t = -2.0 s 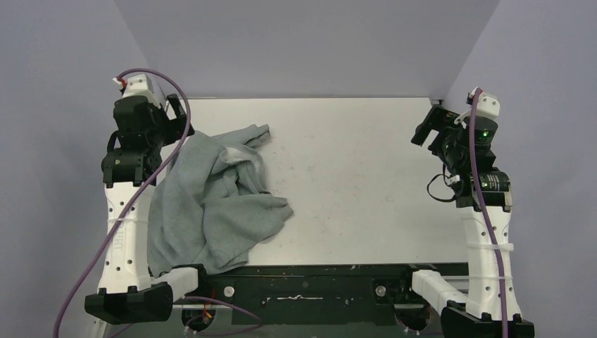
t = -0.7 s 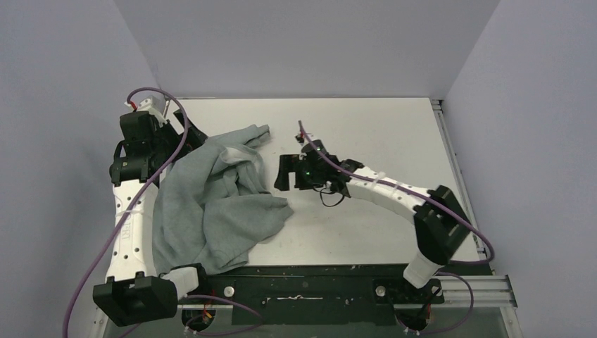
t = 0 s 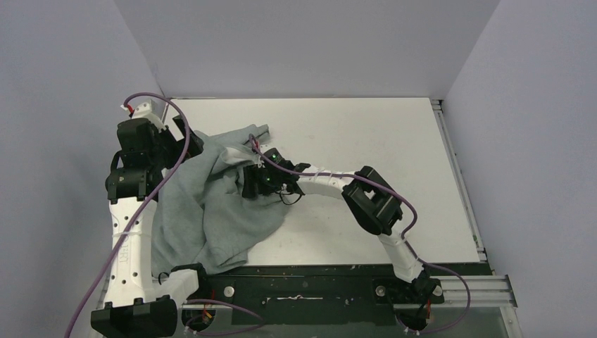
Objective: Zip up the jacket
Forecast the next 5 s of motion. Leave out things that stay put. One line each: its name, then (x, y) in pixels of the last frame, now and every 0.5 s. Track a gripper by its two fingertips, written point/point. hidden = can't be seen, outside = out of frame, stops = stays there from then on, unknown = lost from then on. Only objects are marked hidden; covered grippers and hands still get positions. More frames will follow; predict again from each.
grey zip jacket: (213, 200) (301, 171) (341, 164) (377, 130) (361, 168) (333, 188) stops
robot's left gripper: (175, 153)/(201, 141) (172, 152)/(199, 139) (184, 148)/(209, 137) (184, 148)/(209, 137) (179, 150)/(204, 138) (179, 157)/(204, 145) (200, 178)/(221, 164) (230, 215)/(252, 203) (248, 201)/(275, 205) (271, 221)/(290, 240) (273, 228)/(287, 250)
robot's right gripper: (242, 195)/(257, 190) (320, 151)/(321, 152) (364, 156)/(366, 156) (405, 86)/(407, 86) (312, 126)/(314, 125) (295, 157)/(316, 147) (316, 156)/(339, 151) (312, 161)/(335, 157) (355, 162)/(375, 172) (372, 161)/(390, 173) (379, 164)/(396, 177)

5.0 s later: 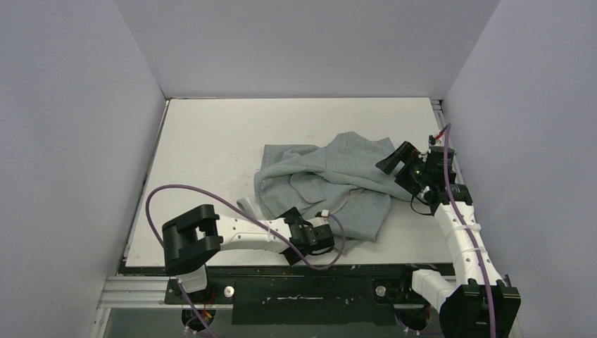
grey zip jacket: (332, 188) (332, 188) (334, 186) (331, 184) (323, 185) (320, 185) (314, 183) (313, 181) (309, 182) (309, 182) (316, 175)
robot's left gripper: (273, 227)/(286, 249) (266, 221)/(275, 235) (269, 230)/(270, 230) (272, 156)/(272, 156) (272, 153)/(273, 153) (268, 150)/(269, 150) (263, 152)/(263, 152) (254, 160)/(254, 160) (248, 159)/(249, 159) stops
robot's right gripper: (378, 165)/(394, 178) (379, 165)/(395, 179) (381, 166)/(397, 179) (381, 165)/(396, 178) (374, 171)/(381, 176) (355, 198)/(360, 201) (387, 170)/(398, 178) (337, 99)/(352, 104) (368, 150)/(379, 163) (362, 156)/(364, 175) (352, 161)/(353, 173)

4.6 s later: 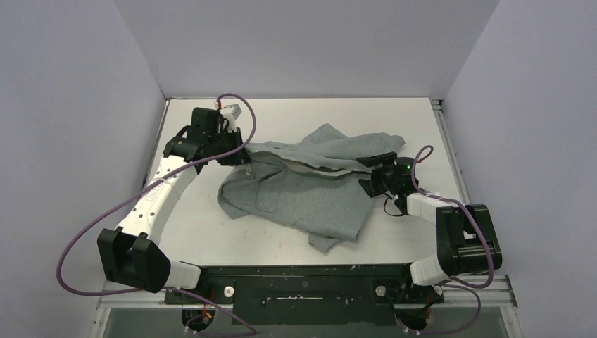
grey zip jacket: (309, 182) (319, 173) (328, 163) (346, 123) (339, 152) (332, 160) stops
robot's left gripper: (249, 160)/(250, 160) (250, 160)/(250, 160) (252, 158)/(252, 158) (265, 133)/(266, 133) (284, 212)/(284, 212) (287, 217)/(287, 217) (286, 218)/(286, 218) (285, 220)/(286, 220) (287, 220)/(287, 220) (286, 222)/(286, 222) (285, 214)/(285, 214)
robot's right gripper: (358, 159)/(359, 177) (350, 163)/(350, 168) (375, 108)/(375, 108) (377, 31)/(377, 31) (327, 82)/(328, 82) (315, 106)/(323, 108) (345, 111)/(361, 114) (309, 128)/(328, 133) (297, 116)/(313, 122) (302, 111)/(305, 112) (315, 94)/(315, 94)

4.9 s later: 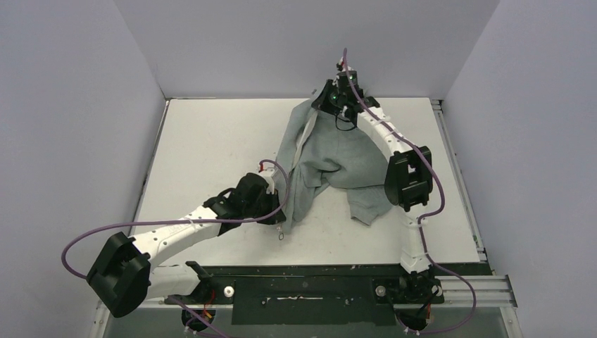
grey zip jacket: (334, 157) (327, 155) (320, 154) (316, 153) (314, 154) stops
robot's left gripper: (285, 218)/(285, 218) (260, 146)/(260, 146) (268, 206)/(269, 206) (275, 220)/(275, 220) (266, 208)/(280, 208) (266, 201)/(284, 203) (274, 212)/(288, 215) (276, 214)/(288, 216) (282, 215)/(287, 216) (279, 217)/(291, 219) (279, 217)/(293, 220)
robot's right gripper: (313, 102)/(313, 102) (325, 28)/(326, 28) (329, 96)/(330, 96) (322, 131)/(323, 131) (338, 99)/(352, 103) (338, 151)/(354, 155) (343, 172)/(358, 177) stops

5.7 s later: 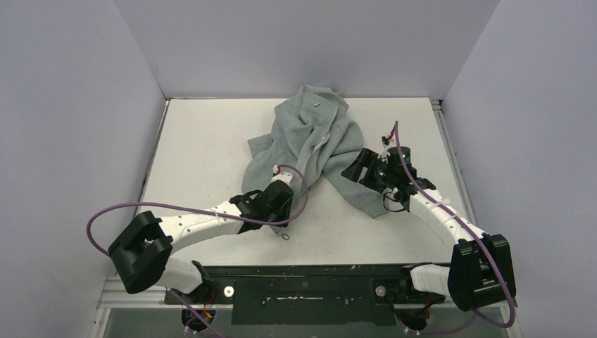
grey zip jacket: (312, 156) (313, 155) (314, 155) (314, 155) (314, 155) (317, 156) (330, 156) stops
robot's left gripper: (284, 217)/(288, 218) (286, 212)/(286, 212) (273, 198)/(273, 198) (262, 201)/(263, 201) (261, 200)/(261, 200) (257, 180)/(257, 180) (257, 176)/(257, 176) (254, 193)/(255, 193) stops
robot's right gripper: (343, 174)/(358, 180) (343, 175)/(358, 181) (327, 183)/(341, 188) (301, 195)/(316, 199) (299, 184)/(306, 187) (343, 166)/(343, 166) (374, 150)/(374, 150) (292, 191)/(304, 191) (327, 164)/(342, 165) (329, 176)/(341, 176) (355, 173)/(368, 176)

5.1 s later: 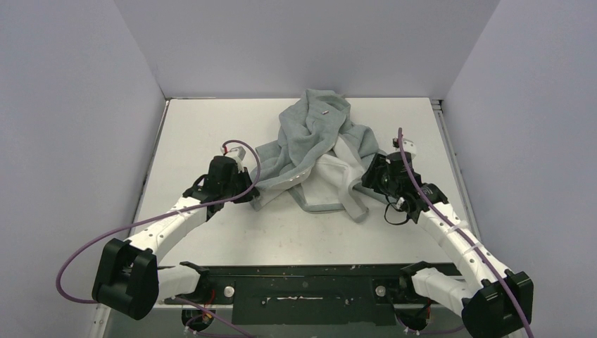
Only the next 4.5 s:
robot's left gripper: (258, 193)/(259, 193) (259, 193)/(259, 193) (259, 193)/(259, 193) (260, 194)/(260, 194) (260, 194)/(260, 194) (259, 194)/(259, 194) (257, 160)/(257, 160) (302, 177)/(302, 177) (275, 183)/(275, 183) (267, 185)/(267, 185)
robot's right gripper: (364, 178)/(376, 181) (371, 184)/(383, 190) (362, 202)/(367, 204) (337, 209)/(342, 209) (308, 204)/(314, 203) (312, 190)/(321, 189) (354, 170)/(363, 173) (351, 177)/(361, 181) (329, 218)/(342, 217) (327, 218)/(342, 211)

